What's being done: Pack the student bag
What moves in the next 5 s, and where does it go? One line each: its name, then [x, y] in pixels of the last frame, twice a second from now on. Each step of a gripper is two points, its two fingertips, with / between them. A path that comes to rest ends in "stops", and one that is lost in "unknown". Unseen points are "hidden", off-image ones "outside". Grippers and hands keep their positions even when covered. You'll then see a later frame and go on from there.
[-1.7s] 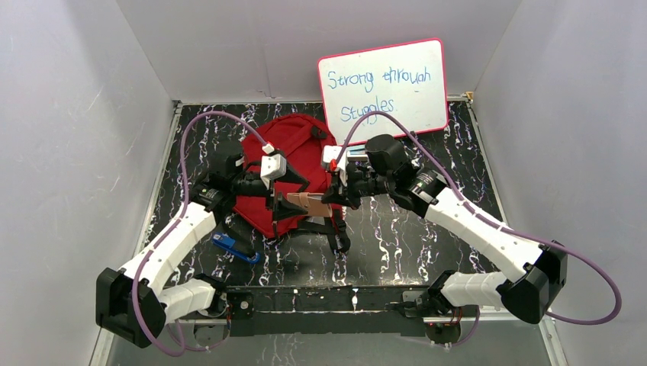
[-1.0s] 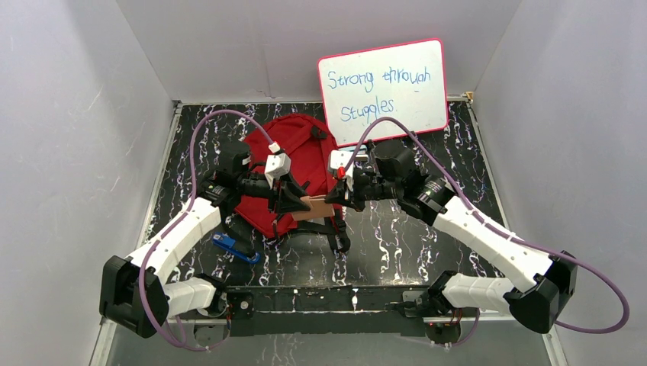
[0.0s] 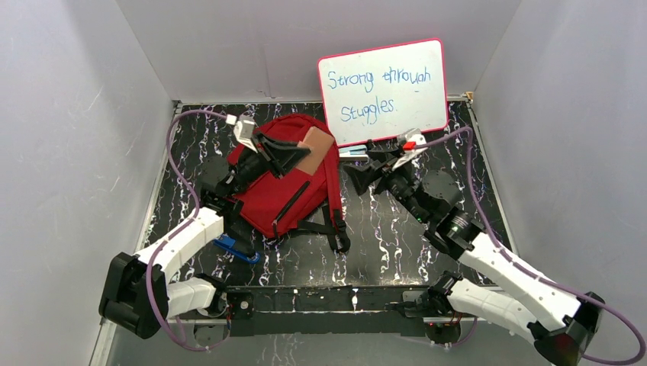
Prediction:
brown leather wallet: [314, 151] [304, 131] [303, 125] [303, 127] [341, 142] [357, 173] [354, 177] stops
left gripper: [308, 148]/[310, 152] [298, 130]/[300, 133] [294, 125]/[298, 128] [286, 122]/[297, 133] [287, 136]/[304, 149] [286, 161]/[296, 188] [299, 179]/[289, 208] [301, 176]/[290, 202] [304, 179]/[289, 205] [306, 182]/[287, 207] [303, 182]/[282, 205]
right gripper: [366, 152]/[344, 168] [335, 138]/[321, 156] [321, 124]/[311, 140] [314, 127]/[310, 134] [347, 143]/[345, 148] [360, 172]/[359, 176] [357, 177]/[356, 181] stops

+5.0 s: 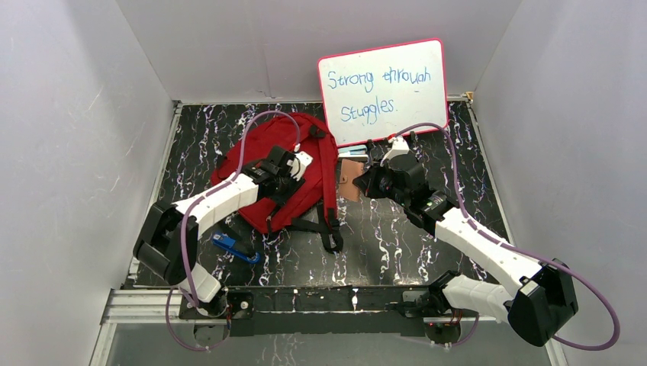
brown leather wallet: [351, 180] [350, 181] [349, 181] [348, 182] [348, 182] [344, 181] [335, 192] [327, 200] [324, 200] [322, 199] [321, 193]
red backpack: [280, 173] [279, 172] [279, 172] [279, 172] [279, 172] [282, 173] [288, 176] [290, 177] stops
left gripper: [303, 182]/[282, 205] [304, 177]/[285, 200] [304, 178]/[285, 200] [304, 178]/[286, 199] [297, 184]/[287, 195] [299, 184]/[293, 191] [306, 185]/[300, 190] [308, 184]/[302, 189] stops
right gripper: [354, 180]/[353, 184] [353, 180]/[352, 184] [352, 180]/[351, 184] [351, 181]/[350, 185] [351, 181]/[350, 185] [348, 181]/[347, 185] [339, 190]/[338, 194] [332, 197]/[331, 201] [330, 196]/[329, 200] [328, 195]/[328, 199] [328, 188]/[327, 192]

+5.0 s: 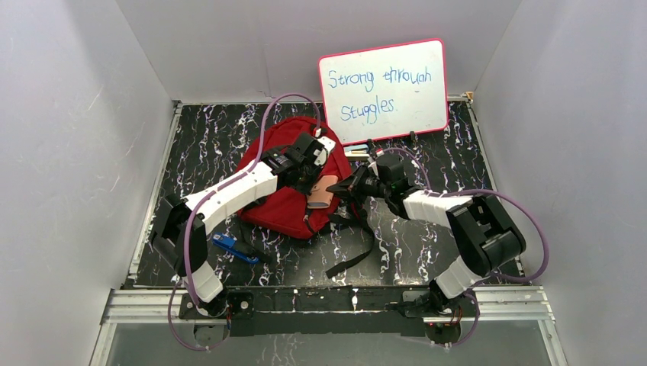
left gripper: [310, 188]/[305, 192] [310, 188]/[305, 192] [310, 189]/[305, 193] [310, 189]/[305, 193] [316, 191]/[310, 195] [325, 192]/[317, 198] [314, 185]/[307, 195] [304, 194]/[299, 201] stops
right gripper: [328, 187]/[327, 191] [320, 190]/[318, 194] [315, 191]/[315, 196] [311, 192]/[311, 197] [319, 191]/[320, 200] [335, 192]/[332, 202] [340, 197]/[335, 208] [324, 219]/[325, 230] [319, 227]/[324, 239] stops

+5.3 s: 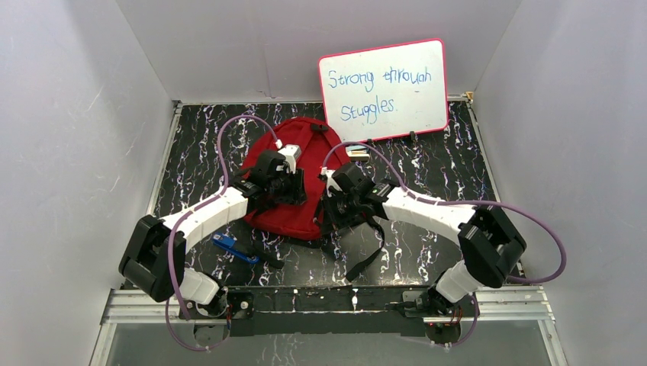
left gripper: [305, 196]/[301, 203] [306, 196]/[301, 203] [306, 196]/[302, 203] [306, 196]/[302, 203] [307, 196]/[303, 203] [307, 196]/[303, 203] [307, 196]/[303, 203] [307, 196]/[303, 203] [310, 199]/[306, 206] [314, 204]/[309, 211] [317, 207]/[312, 214]
right gripper: [316, 222]/[323, 234] [317, 222]/[323, 233] [317, 222]/[323, 233] [317, 225]/[325, 236] [319, 227]/[325, 237] [319, 229]/[324, 240] [317, 230]/[320, 242] [317, 231]/[319, 240] [320, 224]/[321, 231] [324, 213]/[325, 218] [330, 199]/[331, 203]

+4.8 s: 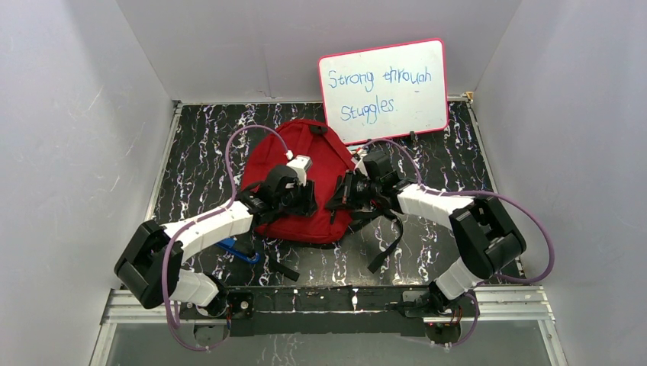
left gripper: [316, 207]/[311, 214] [317, 207]/[312, 214] [319, 207]/[314, 214] [319, 205]/[314, 214] [311, 166]/[314, 186] [305, 130]/[313, 160] [310, 126]/[312, 148] [315, 126]/[312, 138] [315, 122]/[310, 129] [313, 114]/[307, 121] [311, 113]/[307, 121]
right gripper: [327, 205]/[328, 209] [338, 188]/[339, 192] [339, 172]/[340, 176] [336, 161]/[338, 165] [346, 149]/[353, 158] [357, 147]/[365, 160] [362, 156]/[371, 168] [365, 162]/[375, 173] [364, 160]/[375, 172] [363, 158]/[375, 171] [359, 150]/[368, 167]

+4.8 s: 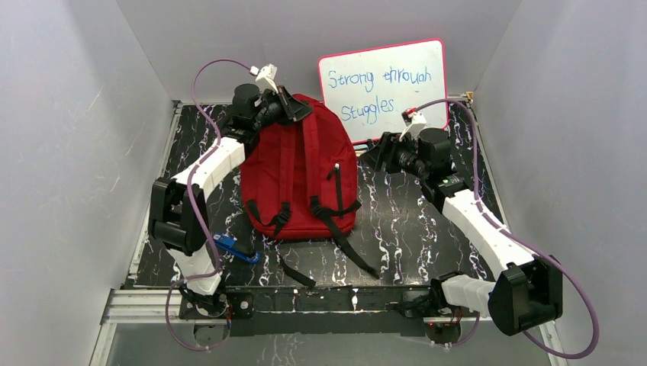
red backpack: [299, 171] [300, 178] [301, 183] [301, 184] [292, 176] [272, 134] [262, 109] [251, 136] [243, 196] [266, 189] [269, 174]
left gripper: [311, 108]/[305, 115] [311, 123]/[309, 131] [311, 134]/[312, 144] [310, 134]/[312, 145] [286, 129]/[280, 150] [247, 124]/[244, 153] [222, 121]/[229, 152] [206, 116]/[216, 146] [194, 113]/[210, 146] [205, 114]/[220, 146] [209, 115]/[224, 146]
right gripper: [362, 157]/[375, 170] [354, 138]/[356, 160] [343, 125]/[337, 152] [326, 138]/[323, 150] [306, 131]/[304, 137] [283, 99]/[283, 105] [262, 96]/[263, 102] [254, 145]/[255, 151] [274, 203]/[276, 209] [294, 180]/[296, 186] [294, 166]/[296, 172]

